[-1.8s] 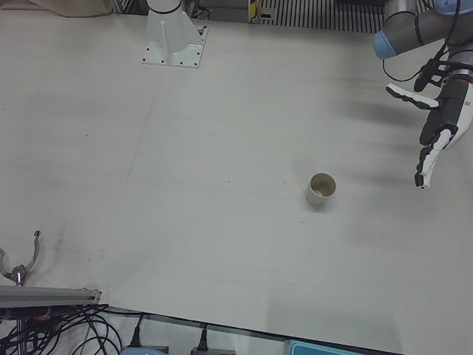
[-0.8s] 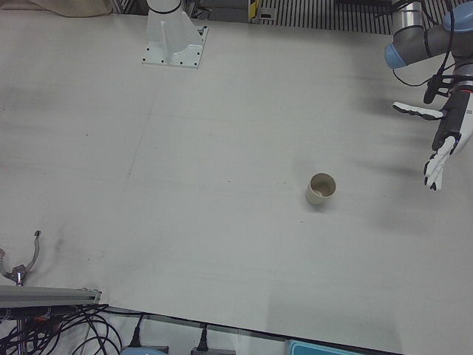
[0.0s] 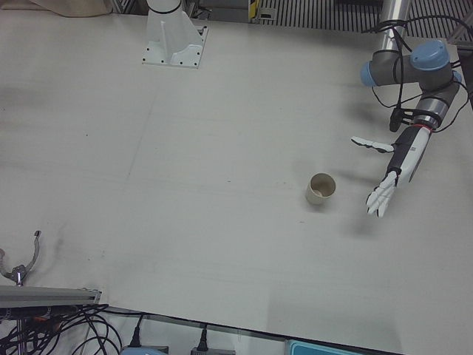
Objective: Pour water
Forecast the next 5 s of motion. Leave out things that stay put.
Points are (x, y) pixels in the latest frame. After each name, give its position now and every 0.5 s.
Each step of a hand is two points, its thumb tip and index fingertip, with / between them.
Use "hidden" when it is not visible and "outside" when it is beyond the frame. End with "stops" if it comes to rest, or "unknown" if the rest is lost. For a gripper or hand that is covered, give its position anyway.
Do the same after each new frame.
beige cup: (321, 189) (321, 189) (321, 189) (318, 189) (307, 185) (296, 182) (274, 173) (248, 163) (235, 158) (239, 160) (242, 162)
right robot hand: (352, 138)/(368, 206) (335, 151)/(348, 215) (319, 163)/(329, 225) (304, 169)/(309, 227) (292, 170)/(296, 210) (280, 171)/(282, 194) (259, 163)/(259, 182) (235, 152)/(234, 171) (222, 147)/(221, 167) (225, 149)/(225, 169) (228, 152)/(229, 170)

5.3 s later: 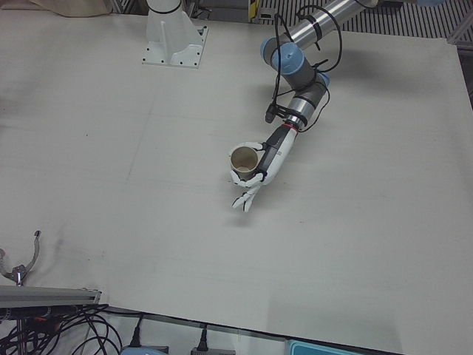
beige cup: (245, 163) (204, 153) (165, 141) (131, 127) (97, 113) (101, 114) (157, 135) (214, 157) (260, 172) (291, 178) (317, 184)
right robot hand: (230, 153)/(231, 172) (193, 141)/(190, 161) (157, 128)/(152, 149) (124, 114)/(117, 138) (90, 99)/(82, 126) (94, 100)/(86, 128) (149, 122)/(142, 147) (204, 143)/(199, 165) (248, 159)/(244, 179) (277, 168)/(276, 185) (302, 175)/(302, 191)

